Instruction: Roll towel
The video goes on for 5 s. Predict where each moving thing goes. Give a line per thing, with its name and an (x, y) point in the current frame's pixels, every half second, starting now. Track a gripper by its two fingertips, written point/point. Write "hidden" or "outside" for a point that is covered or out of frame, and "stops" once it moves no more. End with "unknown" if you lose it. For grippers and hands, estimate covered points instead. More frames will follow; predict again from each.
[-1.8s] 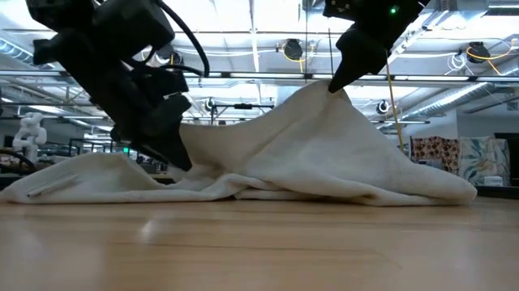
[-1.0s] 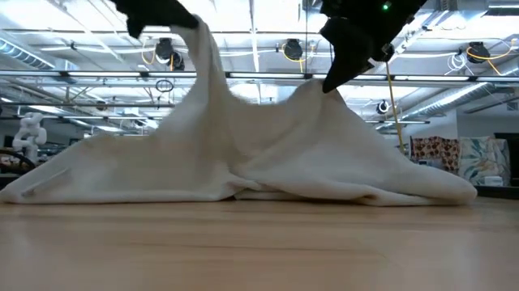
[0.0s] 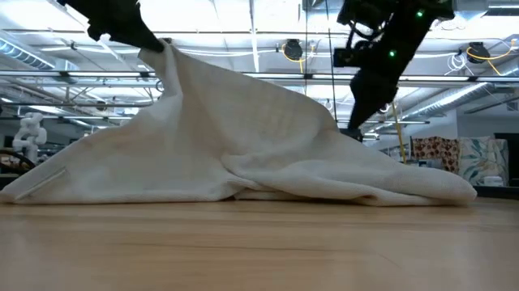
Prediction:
white towel: (234, 147) (234, 148) (239, 140) (241, 116) (221, 132) (201, 147) (191, 154) (188, 155) (185, 155) stops
robot's left gripper: (162, 50)/(162, 50) (158, 54)/(159, 54) (170, 35)/(171, 35) outside (161, 12)/(161, 12) (157, 21)/(157, 21) (156, 23)/(157, 23) (157, 26)/(157, 26) (159, 35)/(160, 35) (162, 38)/(162, 38) (165, 32)/(166, 32)
robot's right gripper: (347, 130)/(349, 126) (330, 127)/(327, 125) (307, 76)/(307, 76) (307, 31)/(307, 31) (322, 98)/(324, 98) (356, 157)/(362, 156) (396, 196)/(401, 196) (382, 170)/(385, 174) (405, 160)/(408, 160) (417, 199)/(425, 201) (409, 187)/(410, 188)

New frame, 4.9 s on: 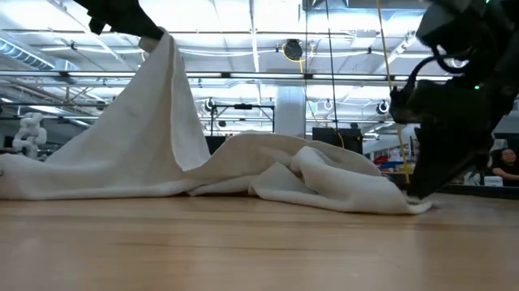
white towel: (183, 155) (174, 148) (172, 148) (175, 148) (202, 148) (233, 154) (235, 149) (234, 146) (259, 134) (277, 57) (261, 53)
robot's left gripper: (163, 37)/(163, 37) (173, 16)/(173, 16) (176, 20)/(176, 19) (176, 21)/(176, 21) (173, 23)/(173, 23) (167, 32)/(168, 32) (184, 6)/(185, 6) (185, 5)/(185, 5) outside outside outside
robot's right gripper: (411, 197)/(412, 199) (402, 130)/(402, 131) (435, 198)/(444, 198) (425, 215)/(426, 215) (408, 69)/(408, 69) (485, 138)/(485, 138) (485, 145)/(470, 152) (409, 172)/(400, 161) (363, 57)/(363, 57) outside outside

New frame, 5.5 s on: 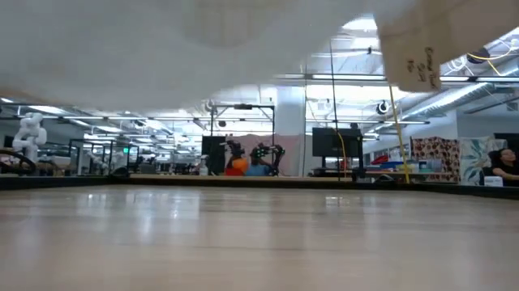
white towel: (235, 24) (243, 128) (227, 145) (226, 161) (233, 168) (250, 175) (246, 175) (243, 174) (243, 174) (255, 171) (253, 171)
robot's left gripper: outside (146, 10)/(146, 10) (146, 41)/(147, 41) (142, 67)/(142, 67) (133, 79)/(138, 79) (150, 70)/(159, 67) (241, 62)/(251, 57) (300, 112)/(315, 106) (320, 132)/(329, 132) (311, 116)/(312, 116) (310, 113)/(311, 113)
robot's right gripper: outside (362, 7)/(362, 7) (365, 72)/(365, 72) (368, 119)/(368, 119) (368, 126)/(368, 126) (361, 123)/(361, 123) (340, 112)/(340, 112) (336, 109)/(336, 109) (333, 107)/(333, 107) (371, 132)/(374, 130) (389, 169)/(390, 169)

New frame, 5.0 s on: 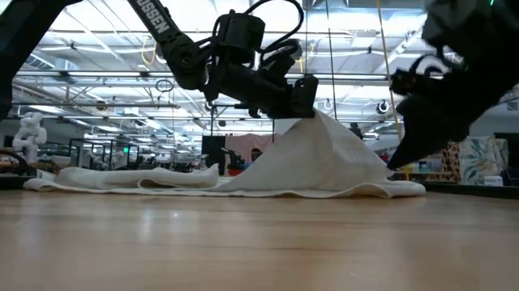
white towel: (253, 171) (253, 171) (276, 171) (277, 171) (285, 175) (290, 178) (290, 177) (293, 178) (297, 180) stops
robot's left gripper: (310, 113)/(311, 113) (311, 112)/(312, 112) (318, 116)/(319, 116) (322, 113)/(322, 113) (317, 122)/(317, 122) (316, 130)/(317, 130) (318, 128)/(319, 128) (317, 128)/(317, 128) (313, 133)/(313, 133) (307, 142)/(307, 142) (313, 145)/(313, 145)
robot's right gripper: (389, 169)/(390, 169) (395, 197)/(395, 197) (390, 178)/(390, 178) (432, 175)/(432, 175) (450, 203)/(450, 203) (494, 166)/(494, 166) (513, 202)/(514, 199) (464, 191)/(463, 193) (422, 131)/(422, 135) (489, 162)/(488, 164) (515, 216)/(514, 215)

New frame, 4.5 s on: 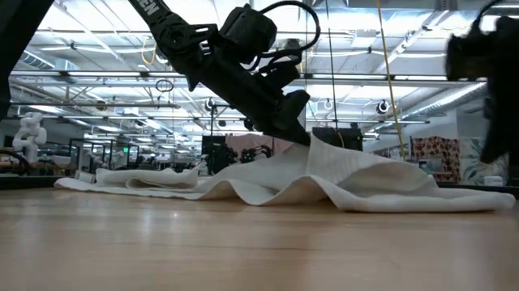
white towel: (300, 181) (300, 181) (300, 184) (297, 181) (296, 178) (294, 178) (294, 177) (298, 167) (292, 178) (289, 180) (285, 179)
robot's left gripper: (307, 142)/(307, 142) (313, 145)/(313, 145) (301, 164)/(301, 164) (308, 158)/(308, 158) (268, 155)/(265, 154) (288, 154)/(272, 185) (292, 178)/(289, 184) (289, 110)/(289, 110) (280, 153)/(280, 153) (286, 157)/(286, 157) (292, 153)/(293, 154)
robot's right gripper: (489, 162)/(488, 164) (515, 216)/(514, 215) (477, 207)/(476, 208) (403, 154)/(403, 157) (390, 165)/(391, 167) (385, 170)/(386, 172) (385, 171)/(386, 172) (420, 122)/(419, 126) (496, 212)/(488, 212) (466, 201)/(441, 190) (391, 156)/(383, 143)

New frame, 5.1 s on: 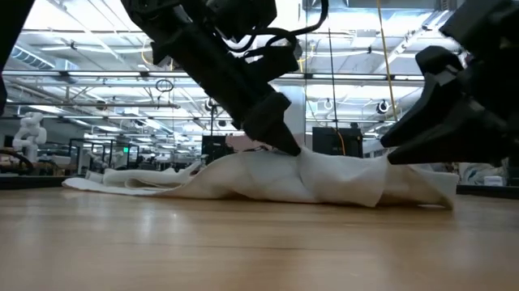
white towel: (284, 179) (281, 178) (279, 178) (285, 179) (290, 181) (296, 183) (307, 187) (306, 187) (302, 185) (305, 186) (308, 188)
robot's left gripper: (296, 149)/(298, 150) (297, 145)/(302, 148) (298, 143)/(303, 146) (276, 140)/(277, 148) (272, 151)/(273, 160) (297, 149)/(299, 159) (292, 158)/(294, 167) (287, 163)/(290, 172) (288, 162)/(291, 171) (288, 163)/(291, 172) (286, 166)/(286, 176)
robot's right gripper: (388, 159)/(381, 146) (390, 180)/(382, 168) (376, 166)/(376, 166) (389, 110)/(389, 110) (456, 178)/(455, 178) (441, 146)/(440, 147) outside outside (475, 171)/(474, 171) (443, 103)/(443, 103) (490, 177)/(490, 179)

